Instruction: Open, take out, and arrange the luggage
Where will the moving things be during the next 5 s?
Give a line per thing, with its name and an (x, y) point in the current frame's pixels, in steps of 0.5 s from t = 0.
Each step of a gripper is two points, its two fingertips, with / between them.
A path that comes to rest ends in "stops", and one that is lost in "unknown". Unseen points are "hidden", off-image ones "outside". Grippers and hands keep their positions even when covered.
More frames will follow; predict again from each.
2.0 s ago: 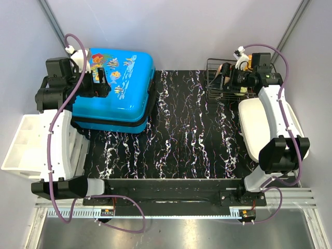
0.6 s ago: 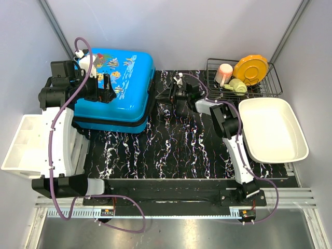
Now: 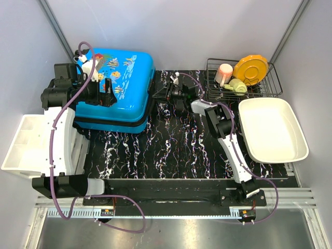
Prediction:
blue suitcase with fish print: (114, 90) (116, 92) (129, 97) (140, 101) (141, 101) (141, 101) (149, 99) (139, 98) (134, 98) stops
left gripper: (108, 79)/(117, 100) (108, 79)/(116, 101) (108, 79)/(116, 101) (102, 87)/(114, 109) (98, 89)/(112, 110) (99, 90)/(118, 109) (99, 74)/(117, 93) (102, 67)/(116, 86) (101, 61)/(114, 81) (96, 60)/(110, 80) (98, 72)/(114, 91)
right gripper: (152, 95)/(157, 101) (157, 101)/(161, 105) (173, 111)/(178, 116) (181, 116)/(194, 120) (187, 75)/(196, 83) (181, 65)/(193, 71) (187, 85)/(200, 91) (173, 109)/(187, 112) (174, 116)/(188, 120) (184, 112)/(198, 119) (168, 121)/(182, 126)

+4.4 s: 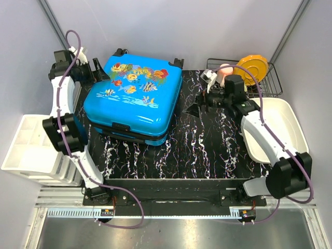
left gripper: (95, 59)/(110, 78) (98, 70)/(113, 90) (100, 82)/(116, 101) (114, 90)/(126, 110) (125, 89)/(134, 109) (125, 87)/(134, 107) (125, 86)/(134, 106) (125, 87)/(134, 107) (124, 87)/(133, 106) (119, 85)/(128, 105) (112, 83)/(120, 102)
right gripper: (186, 111)/(200, 118) (170, 120)/(184, 125) (155, 128)/(169, 132) (158, 123)/(171, 129) (175, 116)/(184, 127) (179, 121)/(183, 129) (174, 115)/(182, 124) (171, 116)/(178, 125) (174, 115)/(179, 123) (178, 112)/(183, 121) (183, 108)/(189, 118)

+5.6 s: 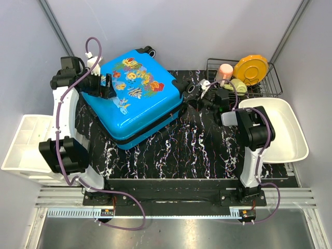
left gripper: (108, 75)/(116, 95) (107, 70)/(115, 91) (107, 67)/(115, 89) (99, 64)/(111, 85) (87, 64)/(103, 84) (83, 68)/(101, 87) (89, 62)/(106, 81) (106, 50)/(119, 69) (100, 92)/(116, 112) (100, 89)/(115, 110) (101, 84)/(115, 105)
right gripper: (186, 102)/(196, 109) (184, 94)/(194, 101) (183, 89)/(190, 96) (184, 83)/(192, 91) (187, 74)/(196, 82) (185, 75)/(195, 80) (180, 92)/(190, 97) (176, 109)/(189, 113) (175, 109)/(189, 113) (177, 112)/(190, 116) (179, 114)/(191, 120)

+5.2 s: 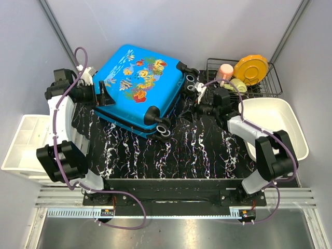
left gripper: (101, 81)/(115, 103) (109, 98)/(121, 118) (113, 105)/(125, 121) (119, 106)/(130, 120) (140, 102)/(145, 117) (166, 104)/(166, 122) (170, 111)/(165, 127) (165, 116)/(159, 132) (158, 121)/(150, 136) (151, 125)/(140, 139) (149, 127)/(137, 140)
right gripper: (179, 116)/(192, 122) (172, 120)/(184, 126) (170, 122)/(181, 129) (169, 122)/(179, 129) (167, 119)/(177, 126) (168, 119)/(178, 126) (170, 117)/(178, 124) (175, 109)/(183, 117) (186, 97)/(195, 106) (189, 90)/(199, 100) (187, 85)/(196, 94)

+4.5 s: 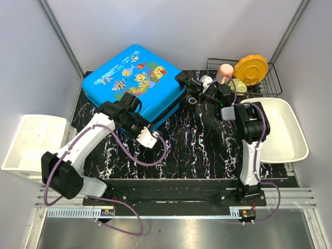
left gripper: (151, 125)/(140, 139) (149, 127)/(137, 140) (148, 121)/(138, 138) (138, 107)/(134, 128) (111, 87)/(116, 108) (88, 68)/(102, 88) (105, 54)/(114, 72) (104, 59)/(116, 76) (109, 81)/(122, 98) (118, 91)/(129, 108) (120, 99)/(130, 116)
right gripper: (189, 90)/(199, 100) (187, 85)/(196, 94) (187, 84)/(196, 93) (186, 87)/(196, 96) (182, 97)/(190, 106) (177, 108)/(184, 117) (165, 125)/(174, 135) (151, 124)/(162, 133) (157, 134)/(170, 139) (167, 125)/(178, 131) (161, 119)/(170, 127)

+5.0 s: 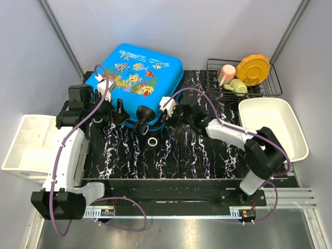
blue suitcase with fish print: (137, 89) (137, 89) (137, 89) (137, 89) (136, 89) (137, 93) (139, 96) (140, 97) (139, 102) (141, 102) (144, 99)
left gripper: (120, 99)/(130, 116) (118, 102)/(129, 119) (131, 117)/(139, 132) (145, 116)/(146, 133) (145, 117)/(144, 133) (136, 121)/(131, 138) (127, 124)/(119, 138) (111, 103)/(112, 121) (98, 83)/(108, 103) (99, 71)/(110, 92) (105, 64)/(114, 84)
right gripper: (161, 119)/(171, 127) (156, 120)/(166, 127) (168, 115)/(178, 123) (169, 114)/(178, 123) (167, 115)/(177, 124) (181, 104)/(190, 112) (194, 94)/(204, 100) (193, 98)/(204, 104) (187, 112)/(199, 117) (188, 115)/(200, 119) (191, 109)/(202, 113)

